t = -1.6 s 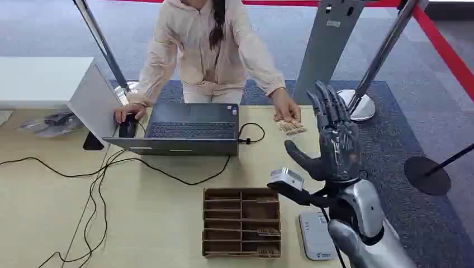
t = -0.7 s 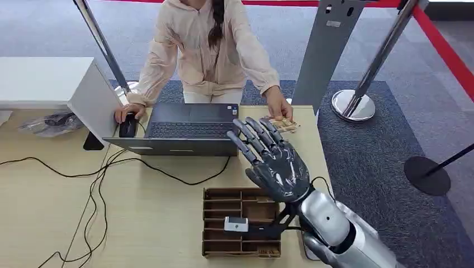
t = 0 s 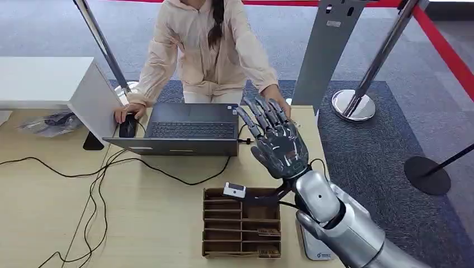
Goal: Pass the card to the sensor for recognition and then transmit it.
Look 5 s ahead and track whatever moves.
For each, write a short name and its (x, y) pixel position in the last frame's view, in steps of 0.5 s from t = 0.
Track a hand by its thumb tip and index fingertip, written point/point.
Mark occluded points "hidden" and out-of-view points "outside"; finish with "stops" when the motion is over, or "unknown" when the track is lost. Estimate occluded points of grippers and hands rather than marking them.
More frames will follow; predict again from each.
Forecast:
yellow printed card: hidden hidden hidden (276, 114) (281, 113) (285, 113) (290, 116) (313, 128) (336, 140) (364, 148) (401, 153)
robot hand: (253, 150)/(237, 109) (260, 145)/(246, 105) (267, 141)/(255, 100) (274, 136)/(265, 98) (284, 126)/(279, 103) (292, 119)/(290, 107) (296, 122)/(294, 111) (319, 133)/(317, 124) (342, 145)/(340, 137) (370, 155)/(371, 147) (406, 161)/(412, 152)
human hand on the right: (267, 111)/(277, 117) (266, 111)/(276, 115) (266, 110)/(275, 114) (267, 110)/(276, 112) (271, 111)/(281, 112) (270, 108)/(278, 110) (251, 95)/(254, 102) (248, 98)/(253, 107) (245, 102)/(251, 111) (251, 103)/(263, 113) (273, 99)/(295, 109)

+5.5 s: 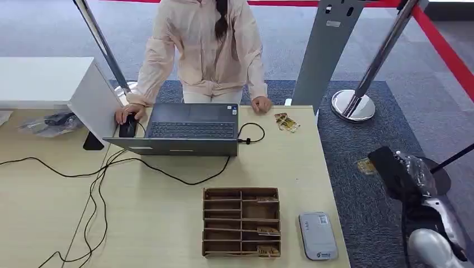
yellow printed card: (371, 164) (361, 177) (369, 190) (370, 207) (361, 208) (350, 204) (349, 201) (349, 208) (349, 217) (346, 216) (346, 195)
robot hand: (382, 169)/(387, 159) (372, 181)/(373, 170) (380, 194)/(382, 183) (381, 209)/(382, 199) (371, 210)/(373, 200) (360, 207)/(363, 196) (358, 204)/(362, 194) (358, 210)/(362, 200) (358, 219)/(361, 209) (355, 218)/(358, 208) (357, 197)/(360, 186)
human hand on the left: (137, 118)/(124, 121) (137, 118)/(124, 122) (136, 117)/(122, 121) (135, 116)/(120, 121) (135, 116)/(120, 121) (135, 116)/(120, 121) (135, 116)/(120, 121) (135, 116)/(120, 121) (135, 116)/(120, 121) (175, 76)/(168, 82) (191, 80)/(187, 86)
human hand on the right: (254, 108)/(259, 112) (222, 109)/(230, 111) (248, 107)/(253, 110) (253, 113)/(259, 114) stops

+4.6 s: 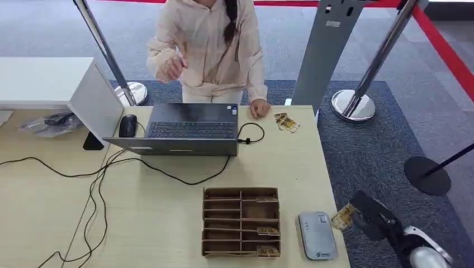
yellow printed card: (345, 215) (346, 190) (345, 180) (333, 199) (316, 220) (325, 186) (337, 138) (316, 118) (284, 110) (276, 110) (277, 110)
robot hand: (354, 217)/(357, 207) (357, 192)/(361, 180) (357, 183)/(361, 170) (344, 201)/(347, 189) (325, 219)/(327, 209) (335, 186)/(339, 176) (347, 142)/(355, 130) (327, 122)/(334, 111) (296, 114)/(301, 104) (286, 115)/(295, 100) (278, 117)/(312, 80)
human hand on the left: (184, 66)/(180, 73) (193, 83)/(189, 89) (198, 97)/(193, 101) (197, 101)/(191, 105) stops
human hand on the right: (253, 115)/(258, 116) (253, 115)/(258, 116) (253, 115)/(258, 116) (253, 115)/(258, 116) (253, 115)/(258, 116) (253, 115)/(258, 116) (282, 98)/(287, 109) (291, 96)/(291, 113) (275, 109)/(269, 124) (267, 110)/(263, 122) (274, 105)/(276, 113)

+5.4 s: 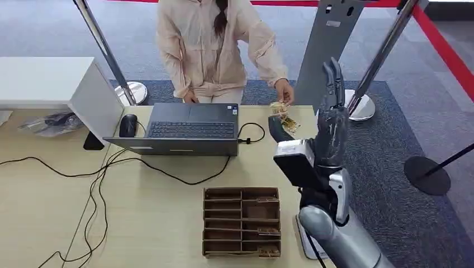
yellow printed card: (278, 110) (279, 117) (277, 121) (272, 122) stops
robot hand: (273, 119)/(326, 64) (289, 156)/(348, 90) (295, 182)/(350, 111) (290, 185)/(333, 125) (289, 183)/(328, 139) (276, 193)/(302, 149) (270, 198)/(293, 153) (262, 206)/(284, 159) (255, 215)/(275, 166) (251, 220)/(270, 170) (248, 223)/(266, 173)
human hand on the left: (198, 101)/(191, 105) (197, 101)/(191, 105) (197, 101)/(191, 105) (198, 101)/(191, 105) (200, 101)/(195, 105) (206, 101)/(202, 106) (209, 101)/(205, 107) stops
human hand on the right: (281, 101)/(287, 105) (279, 107)/(286, 110) (274, 112)/(282, 114) (266, 113)/(274, 115) (244, 109)/(251, 112) (213, 101)/(216, 106) stops

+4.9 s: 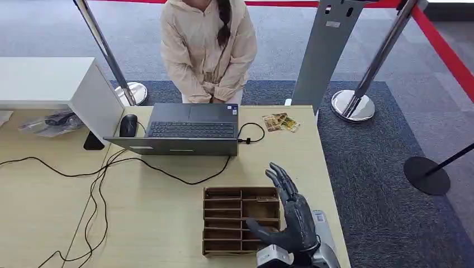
robot hand: (249, 222)/(267, 172) (246, 224)/(261, 175) (244, 223)/(257, 175) (244, 221)/(255, 174) (242, 221)/(250, 176) (237, 225)/(246, 178) (231, 227)/(238, 179) (227, 224)/(231, 177) (226, 219)/(229, 175) stops

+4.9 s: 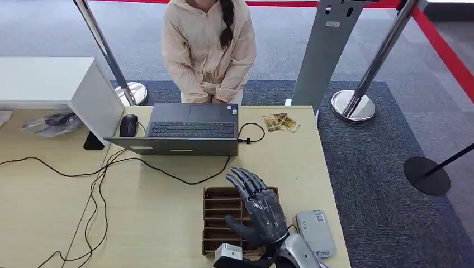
robot hand: (227, 218)/(227, 177) (232, 213)/(231, 186) (237, 207)/(235, 194) (240, 205)/(237, 197) (242, 204)/(239, 196) (244, 200)/(241, 191) (242, 199)/(241, 175) (239, 206)/(240, 160) (243, 207)/(243, 162) (248, 207)/(247, 167) (254, 204)/(253, 177)

